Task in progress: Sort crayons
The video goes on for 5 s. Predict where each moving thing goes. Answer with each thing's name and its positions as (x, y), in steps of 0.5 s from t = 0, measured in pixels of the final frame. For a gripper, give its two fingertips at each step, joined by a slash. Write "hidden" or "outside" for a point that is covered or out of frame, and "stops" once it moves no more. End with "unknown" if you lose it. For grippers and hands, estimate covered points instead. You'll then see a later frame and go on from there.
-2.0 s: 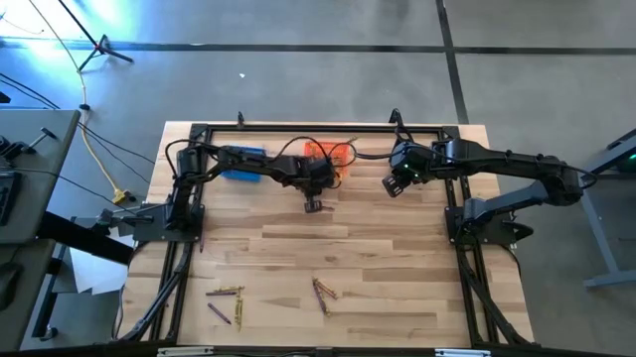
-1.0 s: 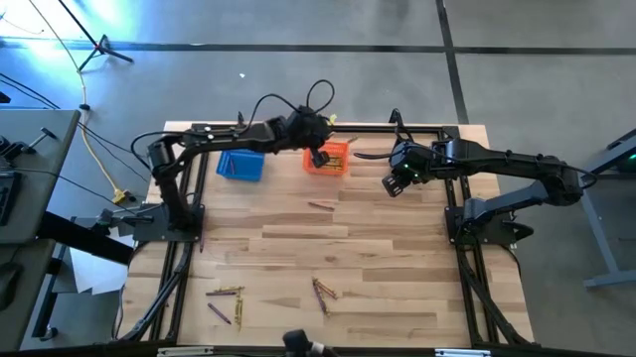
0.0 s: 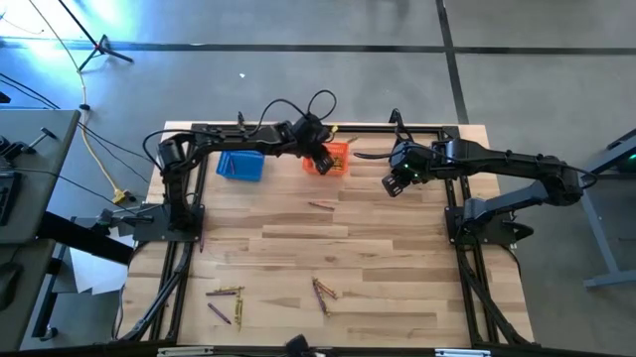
pink crayon: (321, 206) (321, 206) (321, 206) (321, 206) (321, 206) (321, 206) (325, 190) (331, 162) (324, 134) (318, 125) hidden
robot's left gripper: (328, 150)/(331, 153) (319, 193)/(319, 197) (322, 200)/(321, 204) (324, 203)/(323, 211) (321, 206)/(321, 212) (321, 209)/(321, 210) (338, 198)/(338, 198) (335, 165)/(335, 165) (321, 134)/(321, 134) (312, 128)/(312, 128) (316, 129)/(316, 129)
robot's right gripper: (392, 175)/(399, 170) (392, 175)/(399, 170) (392, 175)/(399, 170) (391, 174)/(398, 170) (391, 174)/(398, 170) (391, 174)/(398, 170) (387, 172)/(393, 168) (381, 169)/(388, 166) (352, 150)/(358, 148) (324, 131)/(330, 129) (321, 130)/(326, 128)

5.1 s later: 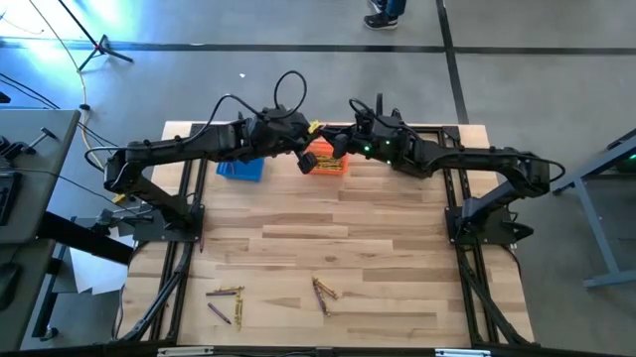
robot's left gripper: (318, 132)/(318, 132) (321, 136)/(321, 136) (323, 133)/(323, 133) (328, 130)/(330, 134) (326, 115)/(329, 119) (320, 103)/(324, 107) (312, 126)/(315, 129) (305, 141)/(309, 144) (285, 145)/(288, 148) (277, 141)/(280, 144) (276, 139)/(279, 142)
robot's right gripper: (321, 130)/(326, 128) (321, 127)/(325, 125) (322, 126)/(323, 126) (347, 117)/(348, 117) (409, 134)/(410, 133) (408, 147)/(414, 145) (388, 142)/(394, 138) (371, 138)/(374, 131) (361, 141)/(359, 133) (351, 141)/(348, 134) (350, 146)/(348, 142)

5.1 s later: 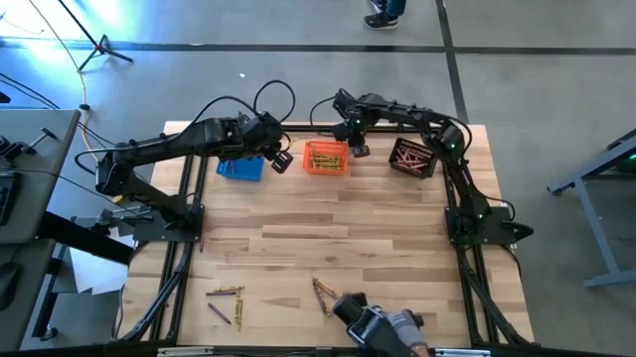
robot's left gripper: (276, 139)/(279, 142) (276, 139)/(280, 142) (277, 139)/(280, 142) (276, 141)/(279, 144) (260, 152)/(263, 155) (239, 183)/(241, 187) (253, 194)/(254, 197) (264, 213)/(263, 217) (256, 240)/(254, 244) (243, 257)/(240, 261) (242, 256)/(239, 261)
robot's right gripper: (350, 148)/(349, 145) (348, 140)/(348, 140) (322, 115)/(322, 115) (325, 152)/(325, 152) (344, 162)/(346, 156) (350, 170)/(352, 163) (362, 216)/(365, 211) (363, 265)/(364, 258) (335, 285)/(338, 278) (320, 284)/(325, 279) (323, 286)/(329, 281)

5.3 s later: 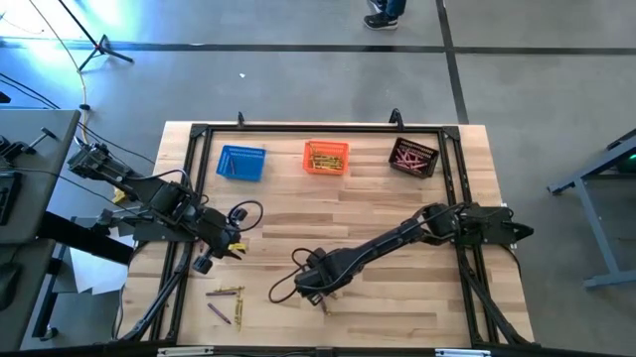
robot's left gripper: (244, 254)/(241, 259) (243, 254)/(240, 258) (242, 253)/(239, 257) (241, 253)/(238, 257) (241, 253)/(238, 257) (241, 253)/(238, 257) (240, 252)/(237, 257) (239, 252)/(236, 256) (239, 252)/(236, 256) (241, 249)/(238, 253) (248, 236)/(246, 241)
robot's right gripper: (325, 282)/(331, 277) (323, 283)/(329, 278) (313, 286)/(319, 281) (306, 285)/(311, 281) (310, 283)/(316, 278) (308, 274)/(313, 269) (316, 278)/(322, 273) (327, 290)/(332, 285) (330, 287)/(331, 286) (333, 264)/(333, 264) (327, 178)/(327, 177)

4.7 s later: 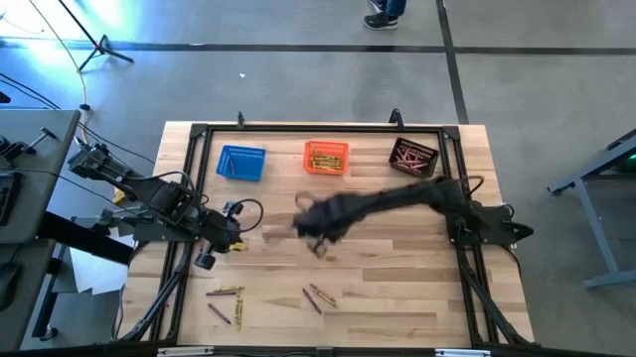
pink crayon: (322, 293) (322, 293) (322, 293) (322, 293) (322, 293) (323, 291) (331, 286) (345, 276) (355, 265) (360, 260) (361, 258)
robot's left gripper: (243, 246)/(240, 250) (253, 229)/(252, 233) (259, 216)/(259, 220) (259, 213)/(259, 218) (252, 222)/(252, 226) (239, 239)/(238, 244) stops
robot's right gripper: (332, 236)/(333, 235) (324, 157)/(324, 157) (333, 162)/(334, 160) (333, 173)/(337, 169) (329, 237)/(334, 231) (305, 287)/(310, 283) (304, 279)/(309, 275) (326, 251)/(331, 247) (344, 255)/(349, 250) (357, 259)/(362, 253) (363, 261)/(367, 255)

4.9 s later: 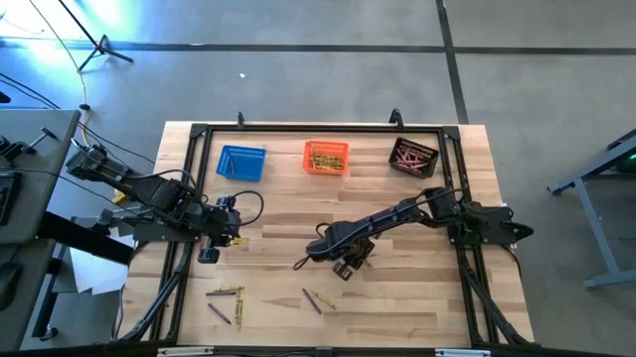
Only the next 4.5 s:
pink crayon: (362, 258) (359, 259) (355, 265) (351, 266) hidden hidden hidden hidden hidden (410, 161)
robot's left gripper: (239, 238)/(238, 243) (239, 238)/(238, 243) (239, 239)/(238, 243) (240, 239)/(239, 243) (240, 239)/(239, 243) (243, 233)/(243, 237) (256, 216)/(257, 221) (262, 201)/(263, 205) (270, 193)/(272, 196) (271, 190)/(273, 193)
robot's right gripper: (363, 261)/(367, 255) (355, 261)/(359, 255) (348, 261)/(352, 255) (347, 261)/(348, 260) (345, 245)/(346, 245) (375, 168)/(376, 168) (406, 136)/(407, 135) (412, 159)/(413, 158) (408, 152)/(409, 152) (401, 167)/(406, 164)

